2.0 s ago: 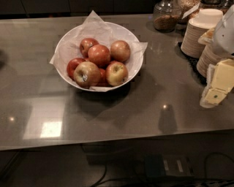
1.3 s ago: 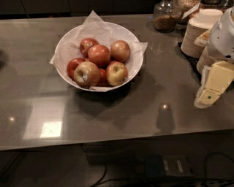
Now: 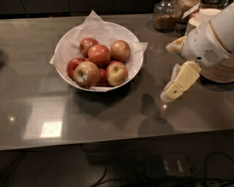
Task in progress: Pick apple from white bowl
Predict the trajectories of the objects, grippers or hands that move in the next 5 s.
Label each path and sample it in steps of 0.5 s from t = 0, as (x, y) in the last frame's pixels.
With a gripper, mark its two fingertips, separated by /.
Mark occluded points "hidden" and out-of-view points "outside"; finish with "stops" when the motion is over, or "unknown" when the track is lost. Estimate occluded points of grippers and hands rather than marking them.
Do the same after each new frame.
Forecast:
robot gripper with yellow fingers: (163, 98)/(167, 48) (146, 94)/(153, 49) (132, 88)/(140, 51) (125, 78)/(131, 57) (119, 77)/(125, 56) (113, 79)/(121, 53) (106, 81)/(117, 50) (107, 81)/(118, 52) (108, 81)/(119, 55) (109, 81)/(120, 56) (109, 83)/(120, 57)

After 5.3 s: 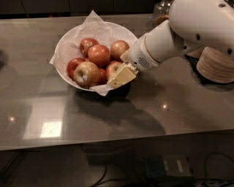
robot gripper with yellow fingers: (109, 84)/(121, 58) (109, 81)/(119, 58) (110, 77)/(121, 54) (112, 76)/(127, 46) (114, 80)/(133, 37) (115, 73)/(127, 45) (114, 70)/(124, 49) (113, 71)/(122, 51) (111, 72)/(120, 53) (110, 74)/(118, 55) (109, 76)/(118, 57)

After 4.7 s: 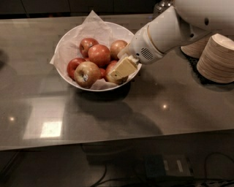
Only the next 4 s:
yellow-red apple: (117, 73) (117, 73) (117, 73) (117, 73) (117, 73) (117, 72) (117, 72) (119, 68) (123, 58)
robot gripper with yellow fingers: (109, 75)/(118, 56) (109, 77)/(118, 58) (107, 79)/(117, 60) (107, 81)/(117, 61) (107, 82)/(117, 61) (108, 80)/(117, 61) (108, 79)/(117, 61) (109, 76)/(119, 56) (113, 64)/(123, 44)

